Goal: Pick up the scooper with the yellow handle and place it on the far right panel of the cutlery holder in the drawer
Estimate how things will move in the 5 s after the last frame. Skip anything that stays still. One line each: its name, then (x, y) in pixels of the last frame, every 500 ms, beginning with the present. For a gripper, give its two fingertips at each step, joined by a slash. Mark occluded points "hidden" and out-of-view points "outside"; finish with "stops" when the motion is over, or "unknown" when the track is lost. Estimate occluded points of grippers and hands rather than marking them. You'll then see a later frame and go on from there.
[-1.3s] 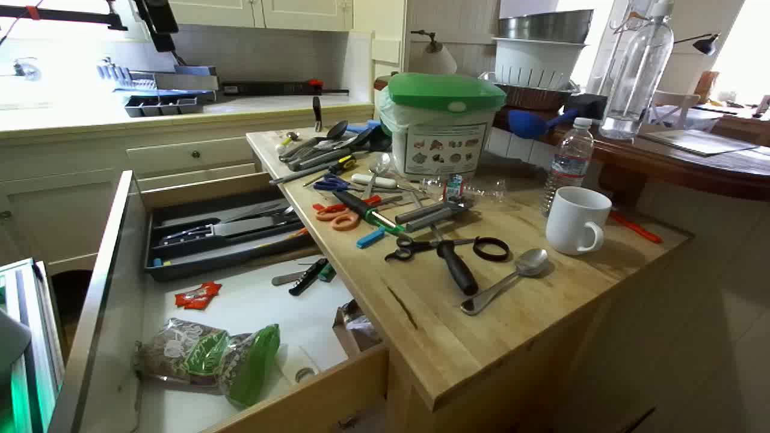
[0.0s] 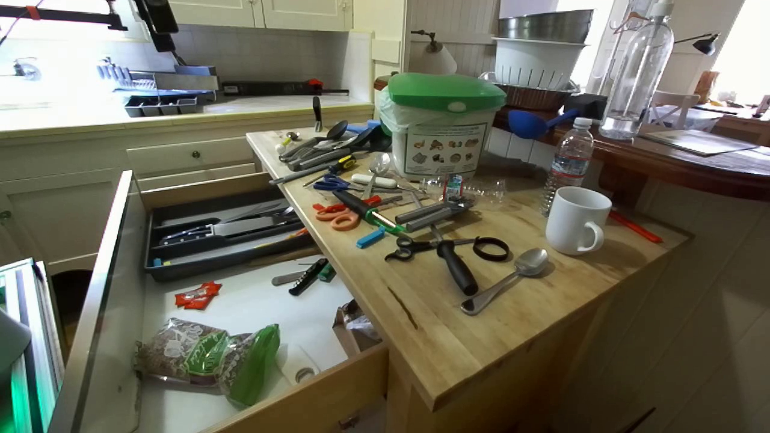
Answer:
yellow-handled scooper: (286, 142) (286, 142) (286, 142) (286, 142) (286, 142) (286, 142) (286, 142) (286, 142) (286, 138) (285, 134) (250, 131)
gripper: (170, 34)/(169, 52) (179, 35)/(173, 53) (227, 93)/(198, 94) (268, 134)/(235, 132) (299, 136)/(269, 136) (287, 126)/(256, 125) (290, 123)/(259, 122) (297, 135)/(268, 136) (293, 146)/(275, 147) (292, 140)/(287, 140) (253, 110)/(247, 108)

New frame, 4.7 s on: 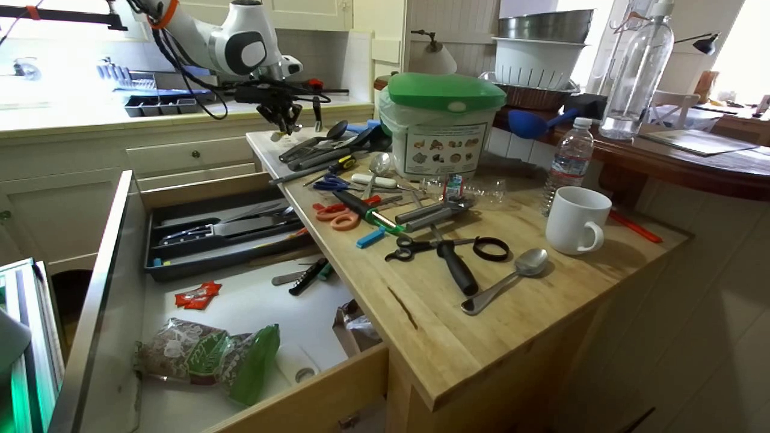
yellow-handled scooper: (285, 132) (233, 130) (180, 128) (152, 140) (181, 184) (208, 209) (219, 226) (224, 231) (225, 233) (229, 237) (228, 246)
gripper: (290, 134)/(285, 133) (234, 104)/(227, 102) (174, 114)/(167, 111) (161, 151)/(157, 149) (196, 191)/(194, 189) (217, 214)/(216, 211) (227, 231)/(226, 229) (232, 235)/(231, 233) (234, 236)/(233, 234) (240, 235)/(239, 234) (238, 248)/(236, 242)

